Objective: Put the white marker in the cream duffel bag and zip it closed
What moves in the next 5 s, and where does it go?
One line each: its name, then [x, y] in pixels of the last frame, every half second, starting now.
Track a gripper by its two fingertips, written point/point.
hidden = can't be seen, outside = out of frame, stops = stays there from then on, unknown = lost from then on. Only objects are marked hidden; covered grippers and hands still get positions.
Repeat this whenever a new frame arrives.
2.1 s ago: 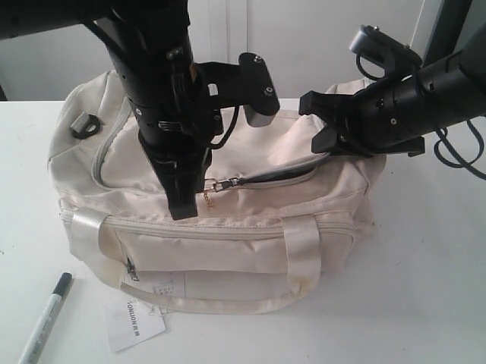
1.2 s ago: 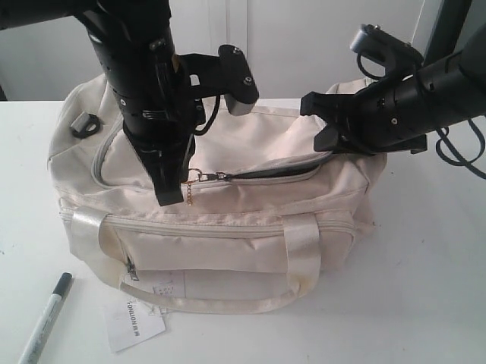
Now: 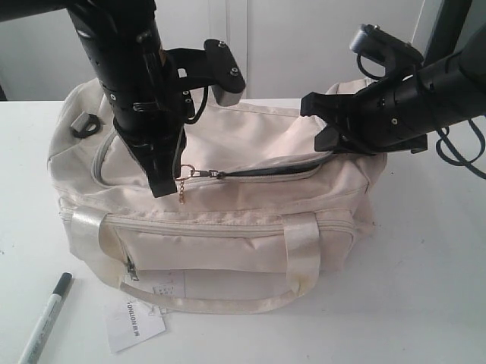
left gripper: [165, 195]/[177, 177] [153, 201]/[164, 184] [140, 207]/[152, 192] [127, 210]/[139, 195] [112, 195]/[124, 183] [109, 193]/[121, 180] [100, 185]/[112, 174] [96, 181]/[106, 172] [93, 184]/[104, 174] [82, 191]/[93, 179] [73, 184]/[84, 173]

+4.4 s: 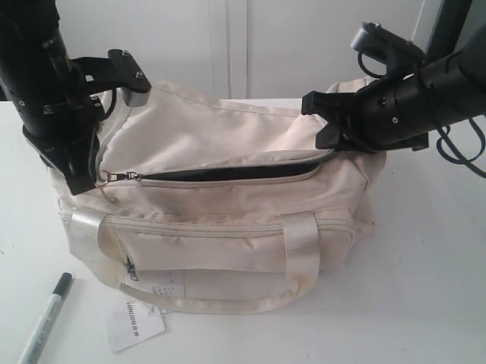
left gripper: [84, 192]/[94, 180] [75, 185]/[86, 174] [66, 179]/[77, 167] [58, 172]/[69, 161] [48, 165]/[58, 154] [55, 166]/[64, 156] [58, 167]/[67, 157] [56, 161]/[64, 152] [55, 158]/[63, 149] [55, 158]/[63, 149] [44, 158]/[55, 148]
right gripper: [317, 143]/[303, 105] [318, 144]/[303, 106] [318, 144]/[303, 106] [319, 144]/[304, 107] [319, 144]/[304, 107] [309, 111]/[311, 78] [260, 165]/[202, 133] [199, 202]/[162, 175] [171, 217]/[146, 187] [169, 218]/[150, 173] [169, 218]/[149, 172]

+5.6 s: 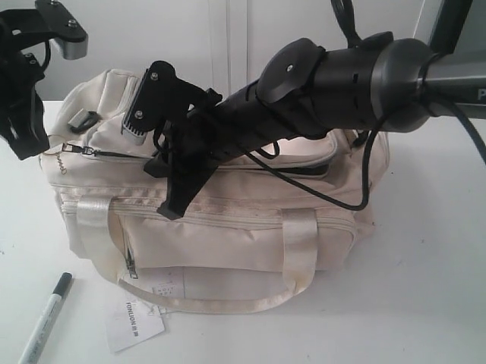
left gripper: [32, 157]/[45, 147] [27, 156]/[39, 146] [22, 154]/[33, 142] [28, 150]/[38, 140] [33, 146]/[43, 137] [41, 141]/[49, 133] [49, 136]/[57, 128] [54, 134]/[57, 128] [54, 133]/[42, 132] [51, 138]/[56, 115] [97, 163]/[78, 125]
right gripper: [169, 217]/[148, 170] [170, 218]/[148, 170] [171, 218]/[149, 170] [172, 216]/[149, 168] [173, 215]/[150, 167] [174, 215]/[151, 167] [176, 216]/[152, 167] [177, 215]/[151, 166] [179, 219]/[153, 171] [177, 218]/[153, 171] [158, 184]/[156, 165]

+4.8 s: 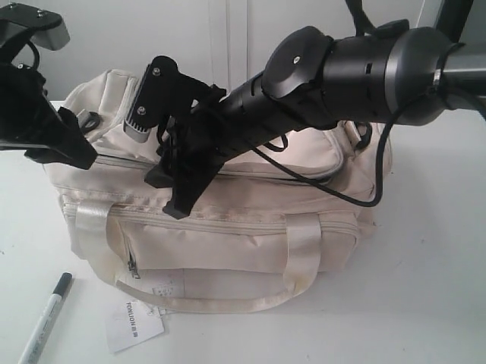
left gripper: [91, 163]/[76, 121] [106, 164]/[82, 130] [62, 140]/[51, 114] [74, 180]/[52, 140] [70, 183]/[56, 139] [67, 187]/[60, 139] stops
right gripper: [175, 216]/[150, 181] [132, 135]/[166, 140] [150, 149]/[137, 131] [162, 176]/[158, 155] [159, 178]/[164, 165] [156, 180]/[171, 175] [175, 195]/[157, 188] [176, 194]/[166, 177] [173, 183]/[163, 162] [185, 196]/[167, 189] [185, 196]/[171, 179]

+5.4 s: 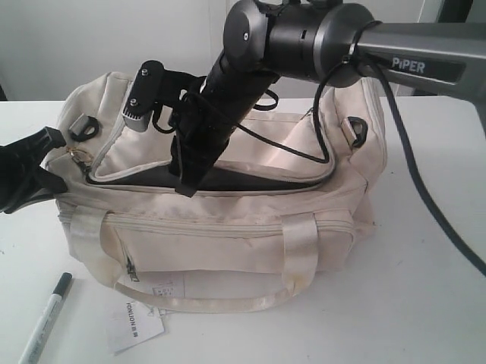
cream duffel bag: [215, 185] [215, 184] [214, 171] [213, 167] stops
left gripper: [66, 188]/[62, 139] [66, 187]/[62, 138] [65, 186]/[62, 137] [64, 185]/[61, 137] [77, 172]/[60, 135] [67, 212]/[48, 175] [50, 265]/[33, 225] [34, 318]/[18, 275] [41, 325]/[31, 283] [53, 322]/[46, 282] [59, 320]/[50, 289]
right gripper: [185, 195]/[174, 171] [169, 135]/[173, 118] [169, 53]/[169, 41] [173, 31]/[170, 18] stops

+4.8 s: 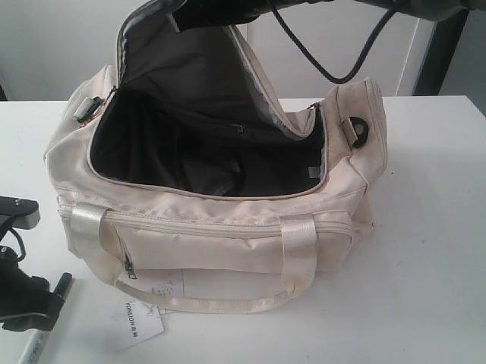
white marker with black cap: [46, 320] [46, 320] [45, 319] [44, 318] [17, 289] hidden [20, 56] [89, 49] [155, 71] [194, 176] [194, 175]
left gripper: [55, 322]/[48, 285] [64, 318]/[53, 295] [68, 316]/[55, 301] [70, 314]/[56, 306] [40, 271]/[27, 265] [19, 160]/[9, 153] [32, 56]/[27, 46] [102, 61]/[92, 50] [160, 70]/[145, 58] [172, 79]/[150, 64] [166, 80]/[158, 73]

